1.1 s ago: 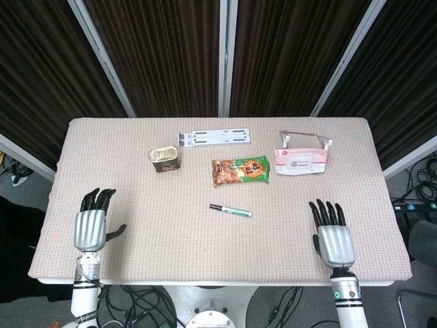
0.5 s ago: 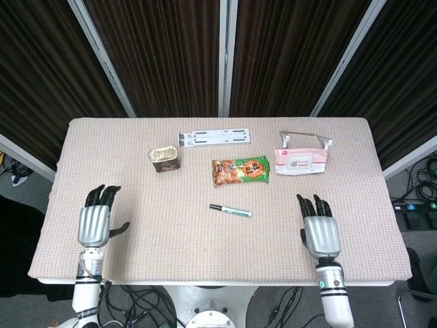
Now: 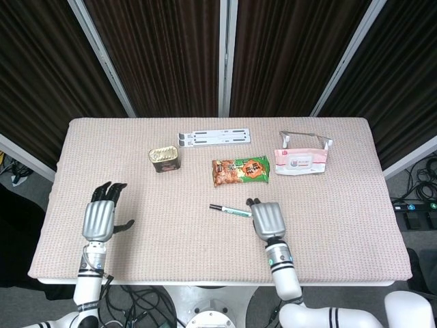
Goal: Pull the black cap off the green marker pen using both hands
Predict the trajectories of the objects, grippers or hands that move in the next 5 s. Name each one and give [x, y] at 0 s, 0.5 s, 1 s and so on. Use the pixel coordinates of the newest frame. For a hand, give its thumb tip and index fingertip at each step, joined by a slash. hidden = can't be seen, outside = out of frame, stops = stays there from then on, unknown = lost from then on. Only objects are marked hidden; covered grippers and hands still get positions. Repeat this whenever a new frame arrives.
green marker pen: [235, 211] [235, 211] [235, 211] [235, 211] [235, 210] [231, 205] [221, 192] [208, 190] [204, 189] stops
black pen cap: [216, 207] [216, 207] [216, 207] [216, 207] [216, 208] [211, 205] [200, 194] [187, 192] [183, 191] stops
left robot hand: [133, 221]/[126, 184] [134, 221]/[127, 185] [135, 221]/[130, 185] [135, 223]/[128, 187] [135, 222]/[129, 186] [138, 214]/[132, 179] [147, 196]/[141, 162] [166, 191]/[161, 167] [180, 193]/[173, 180] [186, 200]/[180, 187] [184, 200]/[180, 187]
right robot hand: [254, 219]/[248, 202] [238, 215]/[234, 197] [241, 215]/[238, 198] [239, 215]/[237, 199] [239, 214]/[237, 198] [236, 207]/[233, 192] [225, 195]/[222, 179] [212, 193]/[209, 177] [208, 192]/[206, 176] stops

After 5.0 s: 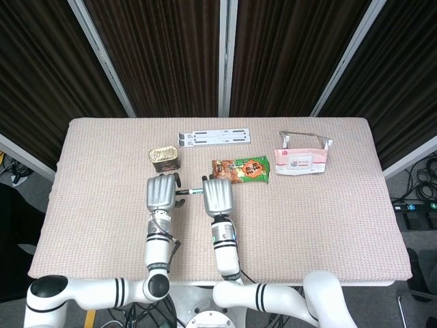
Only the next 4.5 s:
green marker pen: [203, 190] [203, 190] [204, 190] [205, 190] [208, 190] [222, 188] [252, 209] [253, 214] stops
black pen cap: [182, 193] [182, 193] [183, 193] [184, 192] [179, 192] [154, 192] [156, 208] [160, 217] stops
left robot hand: [184, 200]/[180, 187] [184, 197]/[181, 187] [183, 197]/[180, 187] [184, 195]/[183, 189] [179, 196]/[178, 189] [155, 196]/[151, 190] [156, 212]/[152, 206] [153, 221]/[148, 195] [128, 228]/[116, 196] [104, 245]/[86, 210]
right robot hand: [207, 193]/[204, 178] [207, 193]/[204, 178] [207, 193]/[204, 178] [208, 193]/[206, 177] [211, 193]/[209, 177] [230, 191]/[227, 176] [261, 213]/[259, 197] [265, 220]/[263, 194] [292, 236]/[292, 195] [328, 250]/[330, 209]

